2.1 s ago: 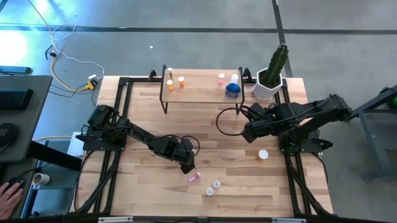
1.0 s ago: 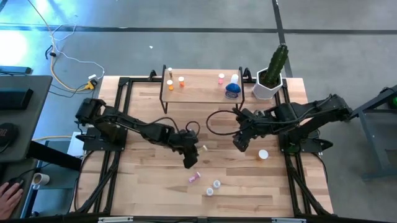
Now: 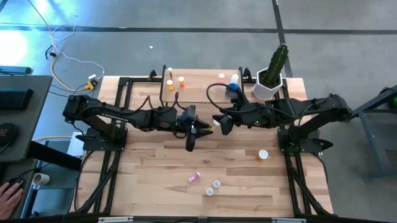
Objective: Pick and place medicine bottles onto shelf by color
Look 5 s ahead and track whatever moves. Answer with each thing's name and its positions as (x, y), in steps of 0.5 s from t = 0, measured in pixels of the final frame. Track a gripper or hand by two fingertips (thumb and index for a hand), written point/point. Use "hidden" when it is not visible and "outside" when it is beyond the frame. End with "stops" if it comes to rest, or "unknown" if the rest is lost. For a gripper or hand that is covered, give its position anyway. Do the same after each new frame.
small yellow bottle with white cap: (213, 126) (213, 117) (213, 114) (213, 111) (213, 110) (212, 110) (212, 110) (213, 109) (213, 105) (213, 98) (211, 91)
robot's left gripper: (213, 128)/(213, 132) (213, 120)/(214, 124) (213, 115)/(214, 118) (213, 113)/(214, 117) (213, 114)/(214, 117) (213, 112)/(213, 116) (212, 111)/(213, 115) (211, 111)/(213, 118) (206, 110)/(209, 120) (200, 104)/(203, 114) (199, 101)/(201, 111)
robot's right gripper: (213, 117)/(219, 111) (213, 115)/(219, 110) (213, 111)/(218, 108) (214, 109)/(217, 107) (209, 109)/(214, 106) (210, 108)/(213, 105) (210, 107)/(213, 105) (211, 107)/(214, 106) (212, 106)/(215, 104) (213, 98)/(216, 96) (211, 85)/(214, 83)

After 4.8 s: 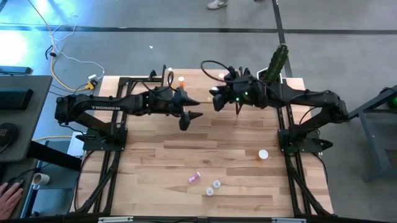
small yellow bottle with white cap: (213, 94) (209, 88) (206, 83) (202, 77) stops
hand on the left: (8, 183)/(19, 184) (9, 184)/(20, 184) (10, 184)/(21, 184) (11, 184)/(22, 185) (7, 192)/(16, 192) (4, 199)/(11, 200) (1, 206)/(7, 206) outside outside outside outside
robot's left gripper: (200, 104)/(202, 114) (196, 96)/(199, 105) (193, 91)/(197, 100) (183, 86)/(188, 95) (176, 82)/(181, 91) (175, 84)/(181, 92) (175, 84)/(181, 93) (174, 86)/(180, 94) stops
robot's right gripper: (210, 91)/(213, 89) (211, 74)/(214, 71) (203, 77)/(205, 74) (198, 77)/(201, 74) (198, 78)/(200, 75) (200, 79)/(202, 76) (200, 80)/(203, 77) (200, 81)/(203, 75) (199, 80)/(202, 74) (199, 76)/(203, 70) (201, 77)/(205, 71)

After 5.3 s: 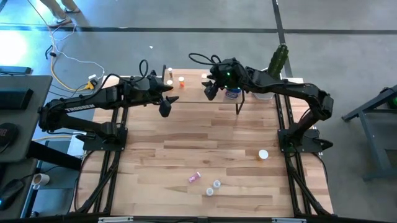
robot's left gripper: (173, 89)/(179, 97) (176, 94)/(180, 104) (177, 96)/(179, 106) (176, 97)/(178, 107) (176, 96)/(179, 106) (176, 96)/(179, 105) (175, 94)/(179, 103) stops
robot's right gripper: (202, 83)/(206, 78) (208, 103)/(213, 100) (225, 126)/(231, 122) (249, 134)/(256, 130) (260, 137)/(267, 134) (267, 144)/(275, 139) (265, 152)/(271, 145) (261, 155)/(267, 148) (261, 157)/(267, 150) (260, 158)/(266, 151) (262, 161)/(266, 155)

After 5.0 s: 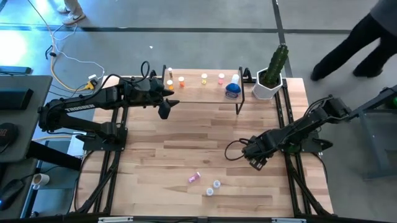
large orange bottle with white cap: hidden hidden (224, 121) (217, 99) hidden hidden hidden hidden hidden hidden hidden
robot's right gripper: (262, 160)/(266, 155) (244, 153)/(250, 148) (226, 124)/(232, 120) (216, 95)/(222, 91) (213, 94)/(218, 88) (215, 96)/(217, 88) (217, 92)/(218, 85) (217, 97)/(218, 89) (216, 96)/(217, 89) (214, 94)/(215, 84) (213, 94)/(216, 84)

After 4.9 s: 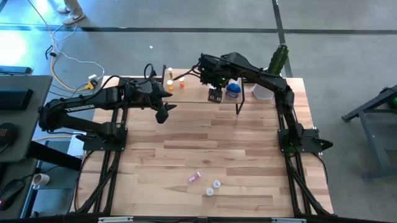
small purple bottle with white cap: (195, 178) (195, 178) (195, 178) (195, 178) (195, 178) (195, 178) (195, 178) (195, 177) (197, 176) (200, 174) (206, 158)
robot's left gripper: (173, 96)/(176, 106) (173, 110)/(175, 121) (173, 124)/(174, 135) (175, 136)/(177, 146) (187, 152)/(189, 163) (188, 164)/(191, 175) (191, 172)/(194, 182) (190, 172)/(192, 182) (191, 175)/(191, 179) (196, 178)/(197, 182) (204, 159)/(205, 163)
robot's right gripper: (213, 93)/(215, 84) (210, 104)/(214, 94) (213, 116)/(215, 105) (220, 124)/(220, 112) (226, 128)/(226, 116) (230, 123)/(231, 111) (231, 123)/(231, 111) (231, 123)/(232, 111) (231, 123)/(232, 111) (230, 126)/(230, 114) (228, 126)/(228, 114)

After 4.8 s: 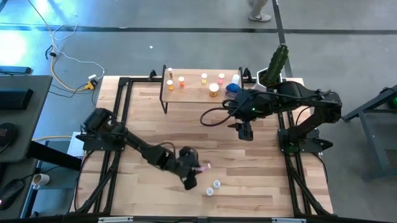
small purple bottle with white cap: (203, 168) (210, 143) (210, 118) (208, 102) (205, 88) (203, 80) (203, 77) (203, 77) (204, 75) (205, 68) (199, 69)
robot's left gripper: (201, 168)/(202, 172) (207, 144)/(208, 148) (207, 118)/(207, 123) (205, 99)/(206, 104) (205, 88)/(206, 93) (203, 79)/(204, 83) (202, 79)/(204, 83) (202, 78)/(204, 82) (202, 77)/(204, 82) (196, 75)/(201, 84) (177, 68)/(183, 76)
robot's right gripper: (229, 126)/(229, 114) (227, 122)/(228, 110) (215, 102)/(221, 91) (210, 82)/(218, 77) (209, 74)/(217, 72) (203, 75)/(211, 72) (199, 76)/(206, 73) (202, 75)/(205, 73) (202, 74)/(205, 72) (206, 65)/(210, 64) (198, 67)/(202, 65)

